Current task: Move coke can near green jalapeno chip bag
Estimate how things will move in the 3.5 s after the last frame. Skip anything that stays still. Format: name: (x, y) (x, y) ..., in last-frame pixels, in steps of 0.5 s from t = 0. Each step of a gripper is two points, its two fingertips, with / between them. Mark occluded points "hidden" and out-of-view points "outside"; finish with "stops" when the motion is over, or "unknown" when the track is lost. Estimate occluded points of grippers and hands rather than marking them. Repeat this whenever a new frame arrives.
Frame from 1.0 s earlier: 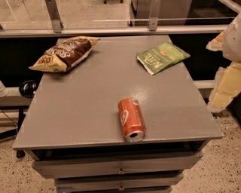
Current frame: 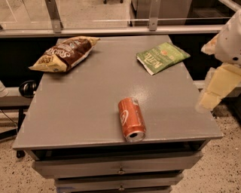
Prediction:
red coke can: (132, 119) (132, 119) (132, 119) (132, 119) (132, 119) (132, 114) (132, 108) (132, 104)
robot gripper with yellow fingers: (201, 109)/(203, 50) (173, 114)/(187, 64) (145, 119)/(171, 77) (123, 125)/(157, 89) (112, 131)/(146, 99) (116, 125)/(143, 98) (120, 119)/(141, 98) (122, 115)/(139, 98)

